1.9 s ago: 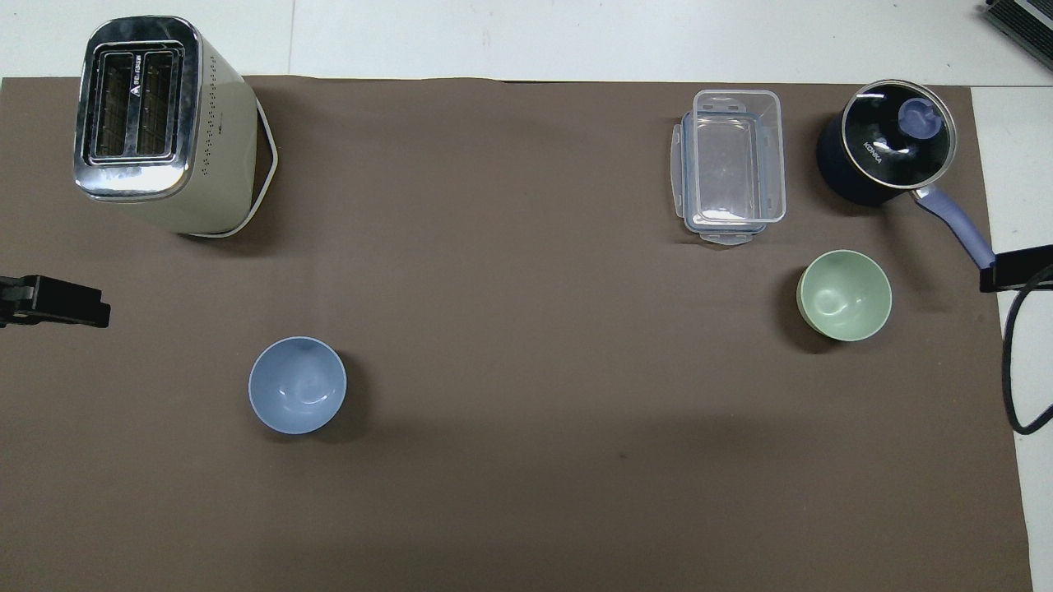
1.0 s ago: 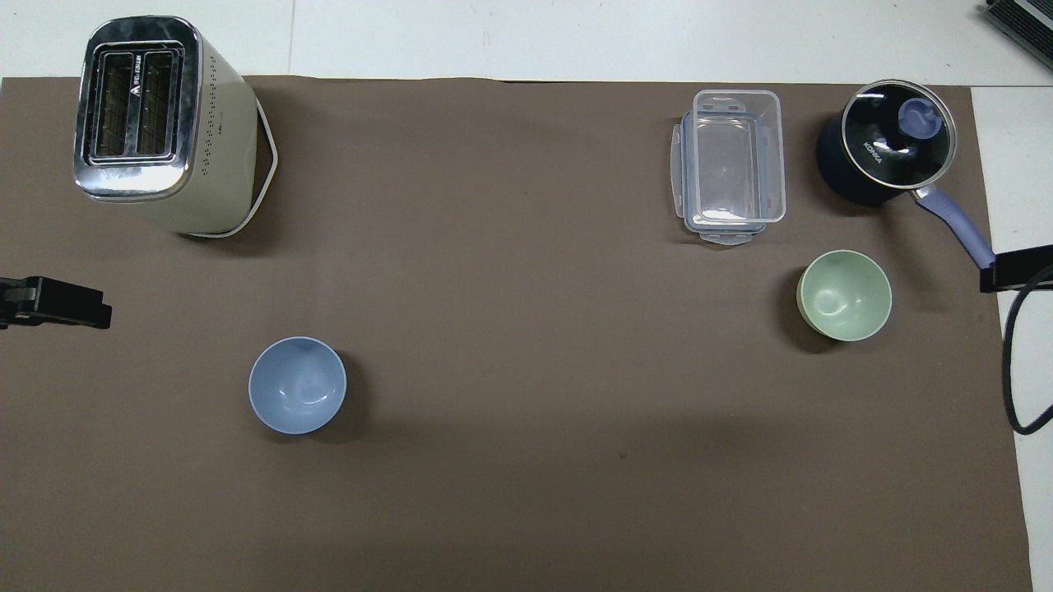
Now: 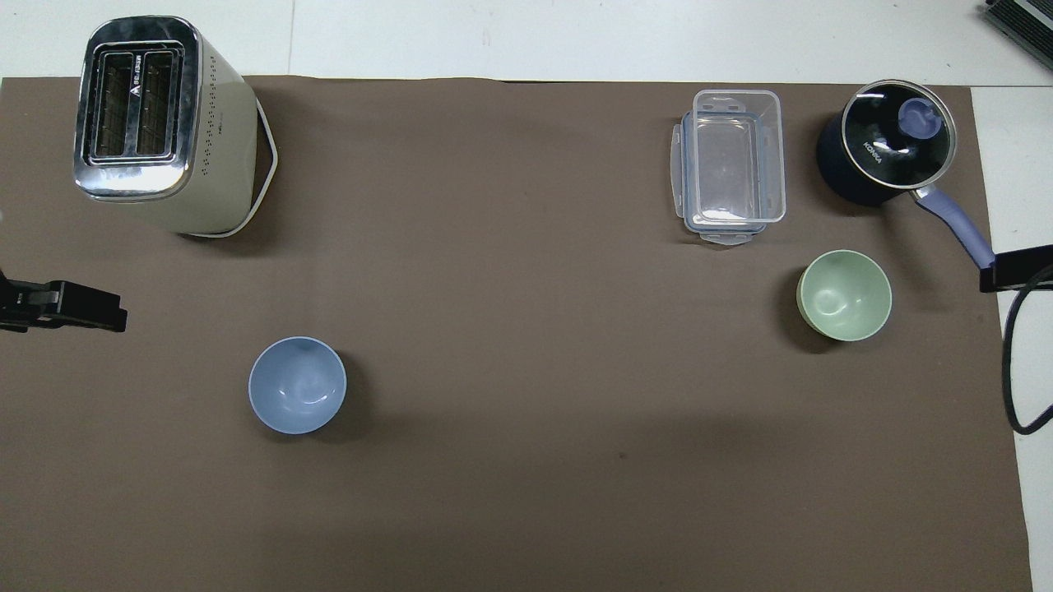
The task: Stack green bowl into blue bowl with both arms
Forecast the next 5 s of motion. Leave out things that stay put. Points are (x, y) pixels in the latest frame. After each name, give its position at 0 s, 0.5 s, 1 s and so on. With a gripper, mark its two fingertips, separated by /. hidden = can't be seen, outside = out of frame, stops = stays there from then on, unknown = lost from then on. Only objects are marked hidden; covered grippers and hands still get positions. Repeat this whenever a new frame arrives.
robot's left gripper: (113, 319)/(21, 320) (122, 318)/(32, 319) (123, 317)/(32, 319) (149, 318)/(65, 317) (202, 337)/(128, 335) (252, 361)/(184, 356) (271, 374)/(208, 371) (287, 380)/(226, 379) (286, 382)/(225, 382) (283, 395)/(238, 395) (265, 396)/(262, 396)

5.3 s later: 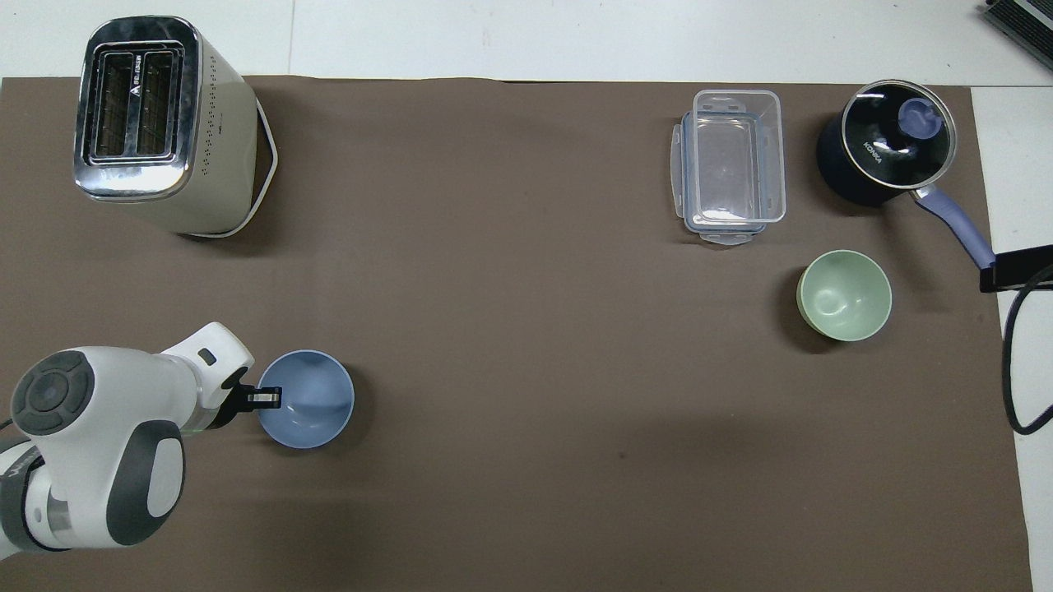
blue bowl: (306, 398) (311, 391) (340, 385) (429, 406) (503, 406) (521, 399) stops
robot's left gripper: (265, 396)/(262, 396) (268, 390)/(265, 391) (294, 386)/(290, 386) (386, 409)/(383, 409) (463, 415)/(460, 415) (484, 404)/(480, 404) (494, 398)/(468, 404) (488, 360)/(428, 375) (401, 313)/(336, 323) (287, 311)/(216, 311) (176, 315)/(92, 309)
robot's right gripper: outside/(987, 280) outside/(987, 280) outside/(987, 280) outside/(987, 280) outside/(987, 280) outside/(987, 280) outside/(987, 280) outside/(991, 277) outside/(990, 251) (1003, 230)/(930, 220) (960, 255)/(895, 247)

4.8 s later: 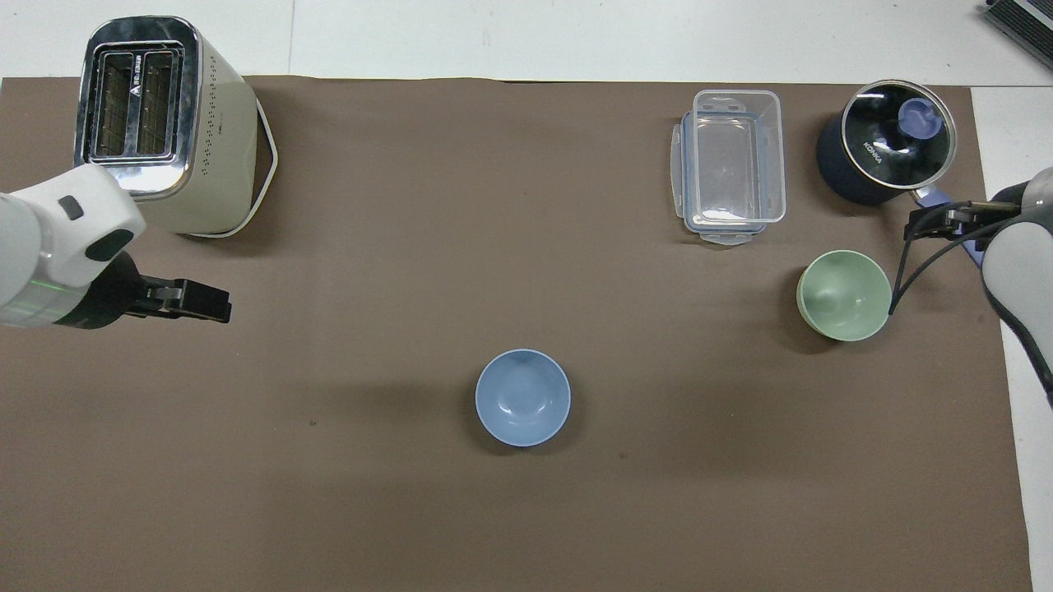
green bowl: (844, 296) (844, 296) (844, 296) (844, 296) (834, 276) (830, 266) (834, 262) (831, 257) (744, 268) (650, 290) (586, 332)
robot's left gripper: (222, 310)/(145, 307) (152, 317)/(60, 310) (138, 310)/(45, 304) stops
robot's right gripper: (979, 240)/(910, 231) (944, 267)/(881, 259) (917, 271)/(858, 265) (908, 269)/(851, 263) (878, 269)/(865, 268) (872, 266)/(869, 266) (880, 261)/(877, 260) (876, 254)/(873, 254) (816, 260)/(813, 260) (697, 281)/(694, 281) (638, 322)/(635, 323)

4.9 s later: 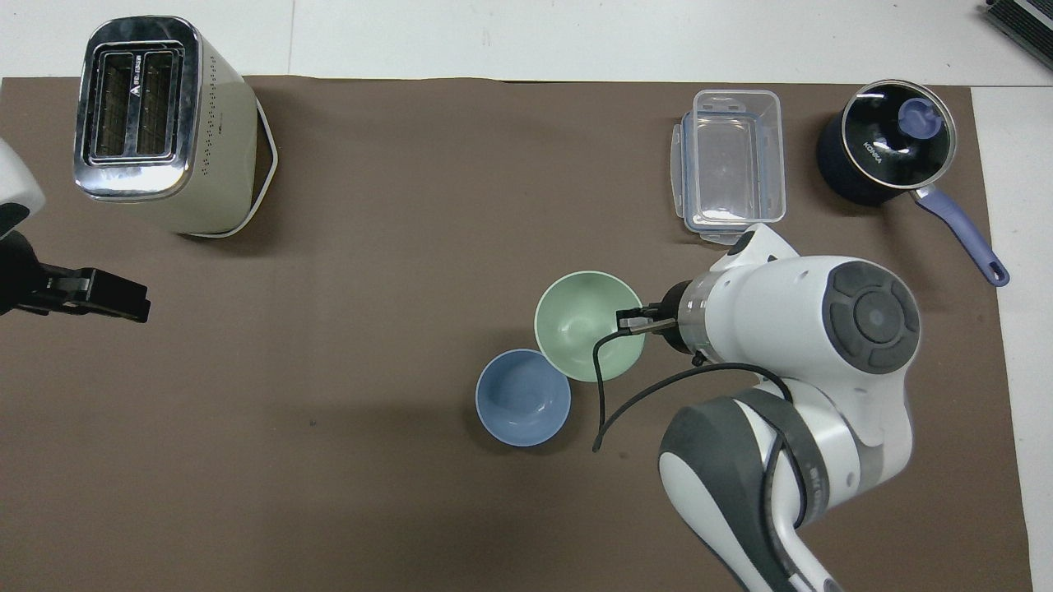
green bowl: (589, 326) (562, 377) (549, 391) (536, 396) (530, 398) stops
robot's right gripper: (641, 315)/(637, 316) (613, 368)/(609, 368) (596, 384)/(593, 384) (584, 384)/(581, 384) (579, 387)/(576, 387) (578, 387)/(575, 387) (594, 381)/(556, 387) (604, 369)/(541, 375) (691, 344)/(623, 339) (864, 297)/(787, 279) (1010, 283)/(923, 257)

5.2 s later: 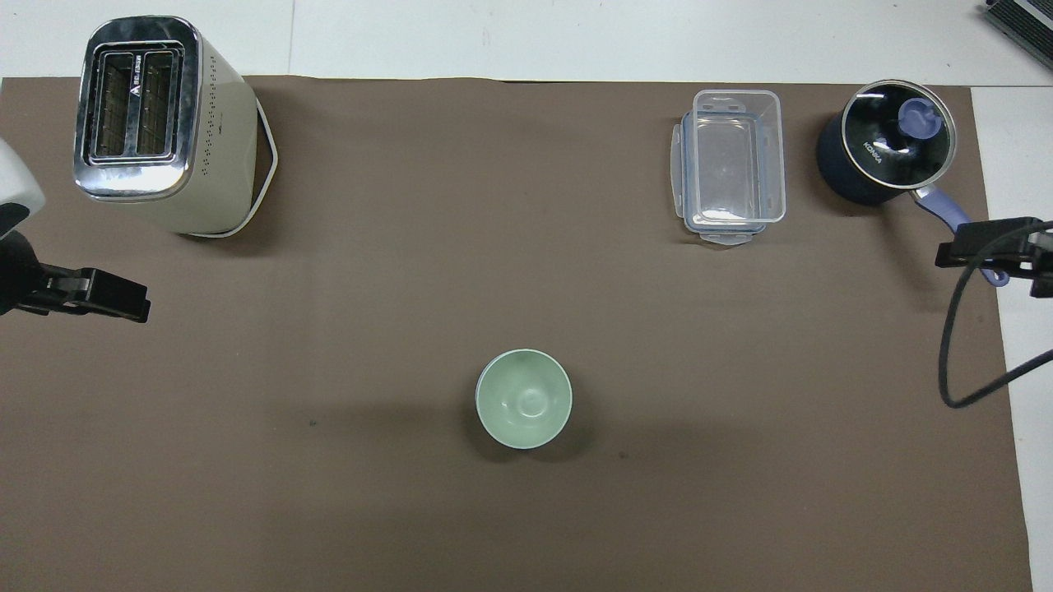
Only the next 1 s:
robot's right gripper: (1033, 283)/(941, 255) outside/(961, 255) outside/(961, 271)

